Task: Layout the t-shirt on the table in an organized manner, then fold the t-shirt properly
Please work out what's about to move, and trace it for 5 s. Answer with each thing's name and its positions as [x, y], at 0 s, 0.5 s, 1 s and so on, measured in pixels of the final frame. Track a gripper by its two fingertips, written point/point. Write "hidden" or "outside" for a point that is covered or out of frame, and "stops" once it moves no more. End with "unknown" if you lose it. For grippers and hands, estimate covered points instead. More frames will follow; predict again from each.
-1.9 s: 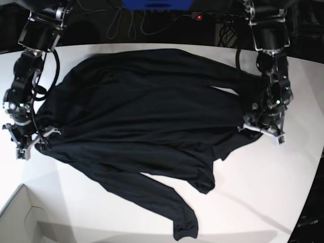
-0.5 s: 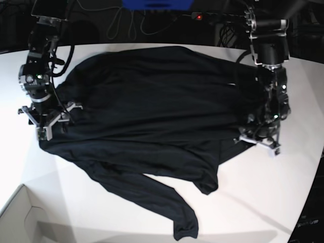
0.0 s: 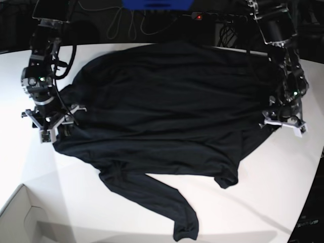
black long-sleeved t-shirt: [164, 116] [161, 116] [162, 116] [162, 116] [162, 115] [160, 115] [157, 117] [158, 116] [164, 114] [169, 112] [169, 113]
robot's left gripper: [279, 123]/[270, 129] [254, 141]/[244, 146] [273, 136]/[264, 141] [276, 128]/[266, 133] [278, 123]/[269, 127] [290, 112]/[281, 117] [260, 138]/[250, 142] [252, 144]/[251, 145] [278, 140]/[277, 140] [284, 135]/[283, 135] [288, 138]/[278, 144]
robot's right gripper: [67, 133]/[52, 133] [100, 133]/[86, 138] [105, 136]/[91, 141] [127, 164]/[112, 172] [142, 156]/[129, 164] [123, 159]/[108, 163] [128, 156]/[113, 161] stops

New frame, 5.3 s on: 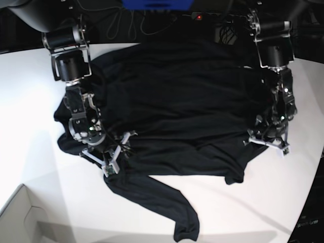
black long-sleeved t-shirt: [168, 113] [168, 113] [168, 113] [168, 113] [171, 114] [174, 112] [175, 112] [175, 111] [176, 111] [179, 112] [180, 112]
robot's left gripper: [264, 140]/[254, 145] [269, 147]/[259, 152] [269, 144]/[259, 149] [267, 145]/[266, 145] [281, 161]/[280, 162] [278, 137]/[277, 138] [287, 158]/[286, 158] [271, 138]/[270, 138] [286, 129]/[286, 130] [295, 122]/[286, 128] [304, 142]/[294, 148]
robot's right gripper: [127, 155]/[112, 160] [127, 155]/[112, 160] [127, 155]/[112, 160] [127, 155]/[112, 160] [127, 155]/[112, 160] [128, 155]/[113, 160] [128, 154]/[113, 160] [128, 155]/[113, 160] [128, 154]/[113, 159] [128, 151]/[113, 156] [128, 161]/[112, 167]

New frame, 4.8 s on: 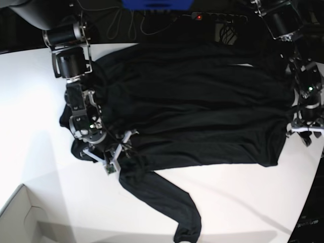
black long-sleeved t-shirt: [180, 112] [179, 112] [170, 117] [162, 123] [158, 124] [160, 123] [163, 123] [163, 123] [163, 124] [161, 126] [164, 128]
robot's left gripper: [314, 136]/[305, 142] [269, 133]/[259, 137] [261, 155]/[251, 160] [262, 171]/[252, 176] [273, 127]/[262, 132] [281, 103]/[271, 108] [297, 86]/[288, 92] [312, 127]/[302, 134] [239, 154]/[228, 156] [251, 159]/[241, 163] [265, 157]/[255, 160]
robot's right gripper: [128, 154]/[113, 159] [134, 156]/[119, 162] [103, 168]/[88, 172] [99, 178]/[84, 181] [99, 161]/[82, 163] [92, 136]/[76, 138] [91, 143]/[75, 144] [90, 153]/[74, 154] [78, 142]/[61, 145] [63, 123]/[47, 126] [72, 129]/[58, 131]

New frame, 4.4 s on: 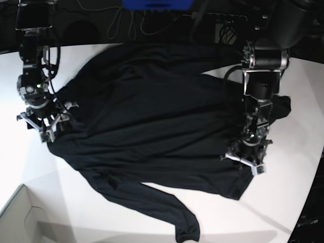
black long-sleeved t-shirt: [161, 126] [163, 128] [165, 129] [168, 131] [168, 131] [168, 132] [168, 133] [169, 133] [176, 140] [179, 143] [179, 143]
robot's left gripper: [246, 160]/[236, 164] [264, 157]/[255, 160] [272, 168]/[262, 172] [280, 156]/[270, 161] [271, 107]/[260, 110] [267, 115]/[254, 118] [266, 102]/[254, 104] [274, 89]/[262, 92] [223, 79]/[211, 80] [161, 77]/[149, 73] [142, 77]/[131, 71]
robot's right gripper: [61, 128]/[45, 131] [73, 123]/[58, 126] [63, 149]/[49, 151] [63, 160]/[48, 162] [63, 130]/[44, 133] [112, 75]/[94, 80] [136, 55]/[119, 61] [134, 64]/[133, 64] [129, 129]/[128, 129] [129, 144]/[127, 144] [136, 144]/[134, 144]

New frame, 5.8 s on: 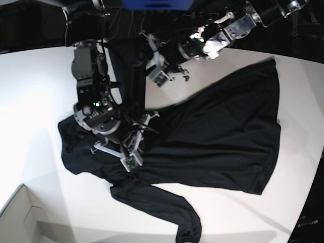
robot's left gripper: [145, 71]/[135, 61] [138, 71]/[129, 62] [155, 80]/[155, 80] [207, 130]/[206, 130] [218, 153]/[218, 153] [216, 103]/[197, 96] [264, 85]/[247, 84] [270, 106]/[255, 106] [299, 140]/[282, 140] [239, 93]/[222, 89] [239, 89]/[238, 89]
robot's right gripper: [139, 148]/[138, 148] [139, 147]/[138, 148] [137, 150]/[136, 150] [130, 154]/[129, 155] [127, 156]/[126, 156] [123, 149]/[122, 149] [125, 139]/[124, 140] [125, 131]/[124, 132] [128, 124]/[121, 127] [127, 126]/[120, 129] [124, 126]/[117, 129]

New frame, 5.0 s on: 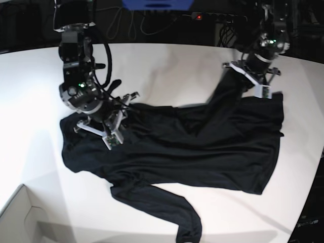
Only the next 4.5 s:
black long-sleeved t-shirt: [178, 148] [177, 146] [177, 145] [177, 145] [177, 145] [175, 144] [166, 132] stops
robot's left gripper: [239, 89]/[238, 89] [279, 98]/[278, 98] [304, 93]/[303, 93] [270, 83]/[263, 82] [276, 87]/[259, 85] [289, 103]/[272, 104] [255, 90]/[239, 91] [227, 86]/[209, 83] [224, 85]/[206, 82] [245, 74]/[228, 71]
robot's right gripper: [124, 126]/[117, 129] [124, 126]/[117, 129] [124, 123]/[118, 126] [123, 121]/[116, 124] [107, 113]/[95, 116] [102, 102]/[90, 106] [73, 75]/[61, 79] [60, 91]/[46, 94] [86, 84]/[72, 88] [104, 80]/[92, 83]

